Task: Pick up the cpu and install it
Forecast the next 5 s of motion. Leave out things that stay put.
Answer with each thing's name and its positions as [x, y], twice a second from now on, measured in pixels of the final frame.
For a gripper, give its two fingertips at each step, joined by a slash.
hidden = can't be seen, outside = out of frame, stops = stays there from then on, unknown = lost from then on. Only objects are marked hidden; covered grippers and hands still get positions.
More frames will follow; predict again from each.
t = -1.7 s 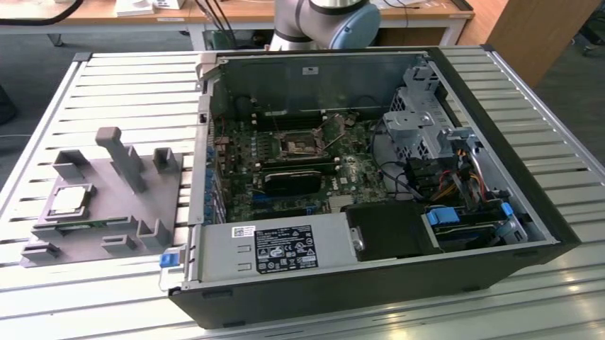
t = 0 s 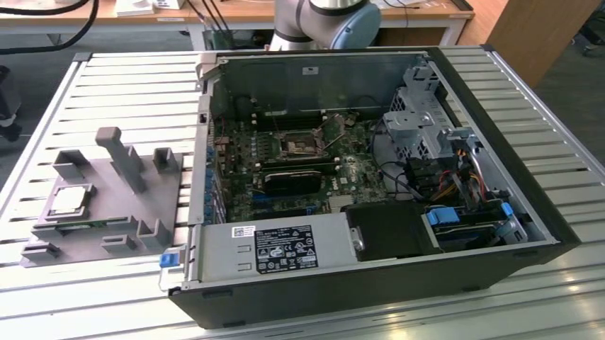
gripper: [27, 155]/outside [35, 157]/outside [40, 161]/outside [42, 164]/outside [44, 166]/[1, 169] [47, 169]/[4, 172] [51, 171]/[8, 174] [53, 173]/[11, 176] [54, 175]/[12, 177] [56, 176]/[14, 178] [58, 178]/[17, 181]

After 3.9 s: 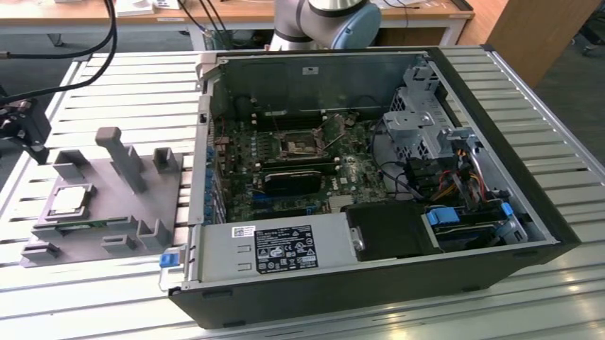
gripper: [54, 174]/[12, 177] [55, 176]/[14, 178] [57, 178]/[16, 180] [61, 181]/[20, 184] [64, 184]/[24, 187] [67, 187]/[27, 189] [69, 189]/[30, 192] [73, 192]/[34, 195] [79, 194]/[32, 197] [81, 197]/[36, 200] [84, 199]/[39, 202]

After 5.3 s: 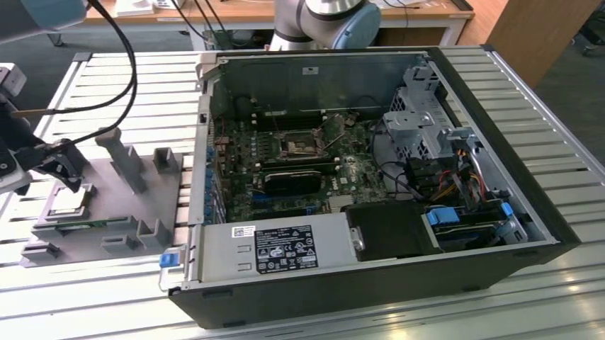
gripper: [85, 200]/[40, 204] [86, 202]/[42, 205] [88, 203]/[44, 206] [89, 204]/[46, 207] [91, 205]/[48, 208] [92, 206]/[49, 210] [94, 207]/[52, 211] [96, 208]/[53, 212] [95, 209]/[57, 212] stops

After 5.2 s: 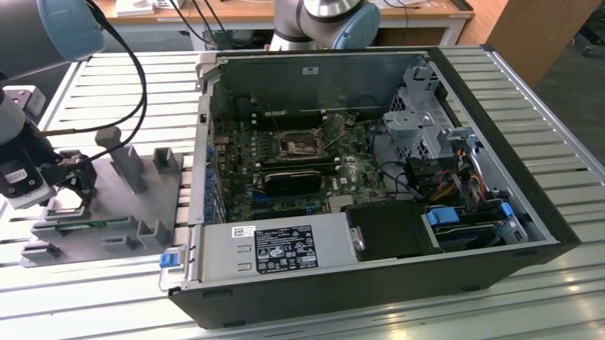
silver square CPU: [69, 199] [69, 199] [68, 199] [68, 199] [67, 199] [64, 196] [63, 195] [61, 193] [59, 191] stops
gripper: [96, 209]/[59, 213] [96, 209]/[59, 213] [94, 210]/[62, 213] [92, 210]/[65, 213] [92, 210]/[64, 212] [89, 207]/[62, 210] [88, 205]/[59, 208] [86, 204]/[58, 207] [86, 203]/[57, 205] [85, 201]/[56, 204] [82, 199]/[54, 201]

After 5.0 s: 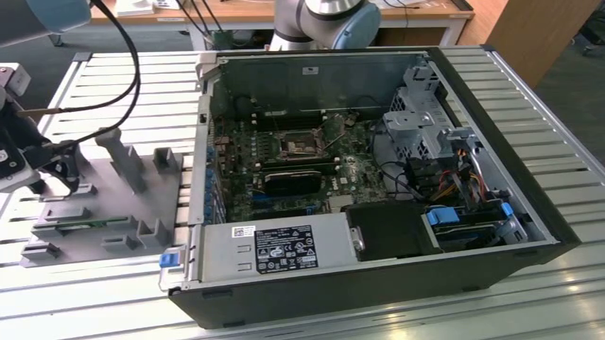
silver square CPU: [56, 188] [54, 186] [52, 184] [50, 183] [49, 181] [48, 180] [46, 179] [45, 178] [44, 177] stops
gripper: [82, 199]/[54, 201] [80, 197]/[51, 199] [79, 196]/[50, 198] [78, 195]/[49, 197] [77, 193]/[48, 196] [77, 193]/[47, 195] [76, 192]/[46, 194] [74, 190]/[44, 193] [73, 189]/[42, 191] stops

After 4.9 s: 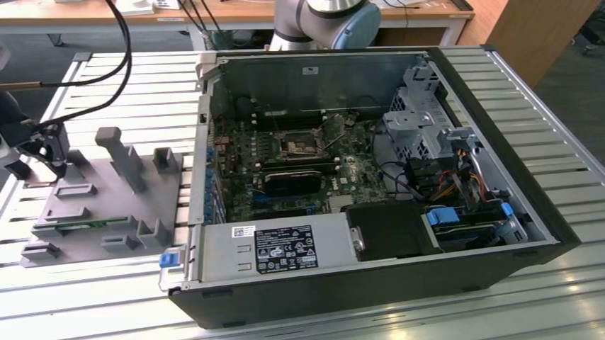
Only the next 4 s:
silver square CPU: [41, 175] [40, 173] [38, 172] [36, 171] [35, 169] [34, 168] stops
gripper: [70, 186]/[40, 189] [69, 185]/[38, 187] [68, 184]/[37, 186] [67, 182]/[35, 185] [66, 181]/[34, 184] [65, 180]/[33, 183] stops

